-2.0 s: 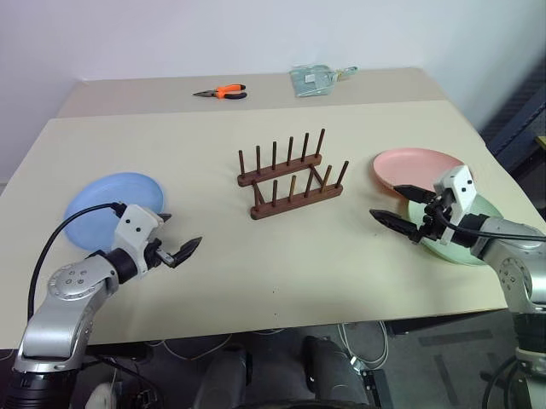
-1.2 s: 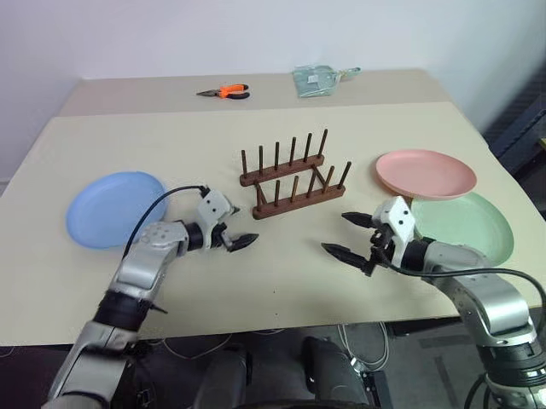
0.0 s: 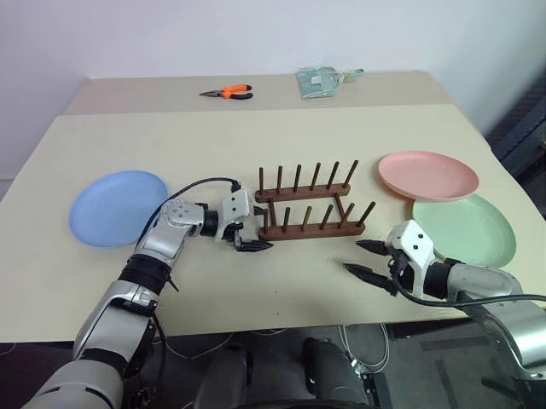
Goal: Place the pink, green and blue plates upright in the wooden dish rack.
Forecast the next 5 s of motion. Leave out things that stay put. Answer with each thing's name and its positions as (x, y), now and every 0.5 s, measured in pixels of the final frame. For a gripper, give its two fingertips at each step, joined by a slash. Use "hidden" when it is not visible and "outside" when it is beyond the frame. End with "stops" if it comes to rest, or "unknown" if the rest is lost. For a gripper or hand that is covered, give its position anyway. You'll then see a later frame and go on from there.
wooden dish rack: (310, 205) (308, 197) (307, 188) (305, 181) stops
pink plate: (425, 173) (425, 173) (425, 173) (425, 173) (404, 122) (382, 71) (367, 83) (369, 122) (360, 154) (355, 152) (355, 152)
green plate: (461, 228) (461, 228) (461, 228) (461, 228) (461, 228) (461, 228) (461, 228) (461, 228) (461, 228) (461, 228) (483, 127)
left gripper: (269, 211)/(274, 245) (271, 213)/(278, 239) (273, 215)/(282, 232) (288, 223)/(296, 236) (284, 221)/(293, 234) (281, 219)/(290, 232) (281, 218)/(289, 232) (282, 218)/(291, 233) (284, 220)/(292, 235) (288, 223)/(296, 237) (288, 222)/(297, 237)
right gripper: (355, 243)/(343, 263) (364, 223)/(350, 244) (373, 203)/(356, 226) (404, 171)/(385, 200) (390, 125)/(379, 144) (377, 79)/(373, 87) (364, 89)/(362, 93) (379, 106)/(368, 109) (399, 143)/(378, 148) (416, 221)/(403, 232) (438, 141)/(435, 147)

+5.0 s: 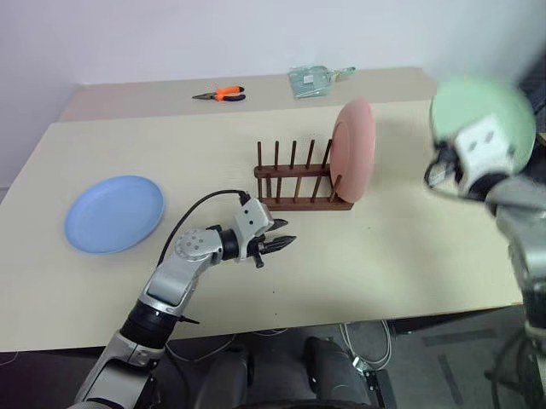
green plate: (483, 127) (323, 69) (300, 97) (309, 112) (308, 113) (305, 116) (314, 128) (326, 143) (334, 153) (338, 154) (341, 155)
blue plate: (116, 211) (116, 211) (116, 211) (116, 211) (116, 211) (116, 211) (116, 211) (116, 211) (117, 210) (123, 203) (154, 153)
left gripper: (288, 222)/(297, 237) (286, 220)/(294, 233) (285, 219)/(293, 233) (284, 220)/(293, 233) (285, 220)/(293, 233) (285, 222)/(293, 236) (271, 210)/(285, 228) (255, 195)/(276, 218) (199, 169)/(227, 182) (142, 198)/(154, 207) (112, 165)/(114, 171)
right gripper: (438, 141)/(435, 147) (316, 65)/(310, 67) (300, 80)/(294, 80) (310, 89)/(305, 89) (309, 90)/(304, 91) (308, 89)/(302, 90) (313, 83)/(301, 91) (320, 75)/(300, 93) (306, 80)/(276, 126) (282, 118)/(264, 166) (269, 141)/(258, 192)

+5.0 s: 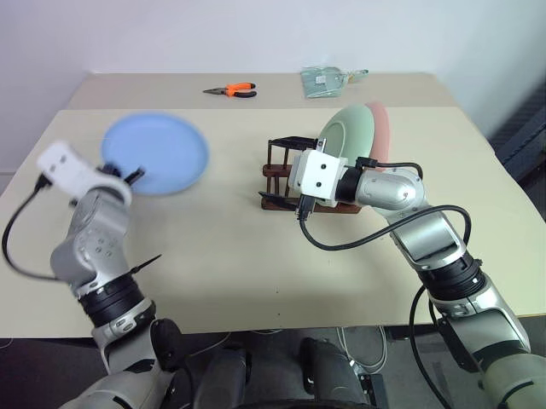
green plate: (341, 155) (328, 153) (328, 153) (328, 153) (328, 153) (328, 153) (328, 153) (328, 153) (328, 153) (326, 153) (314, 153)
blue plate: (154, 153) (221, 109) (232, 112) (244, 38) (273, 107) (268, 119) (268, 135) (268, 151) stops
left gripper: (112, 165)/(114, 171) (151, 81)/(155, 87) (112, 31)/(120, 34) (113, 154)/(157, 155) (173, 176)/(203, 185) (193, 195)/(219, 208) (205, 199)/(230, 213) (215, 201)/(239, 216) (245, 213)/(265, 234) (255, 217)/(274, 239) (254, 217)/(273, 239)
right gripper: (269, 141)/(258, 192) (239, 141)/(236, 180) (232, 158)/(234, 164) (249, 50)/(230, 54) (270, 89)/(264, 89) (263, 97)/(257, 98) (282, 80)/(267, 90) (311, 43)/(282, 67) (350, 178)/(349, 183) (339, 185)/(339, 188) (325, 175)/(324, 178)

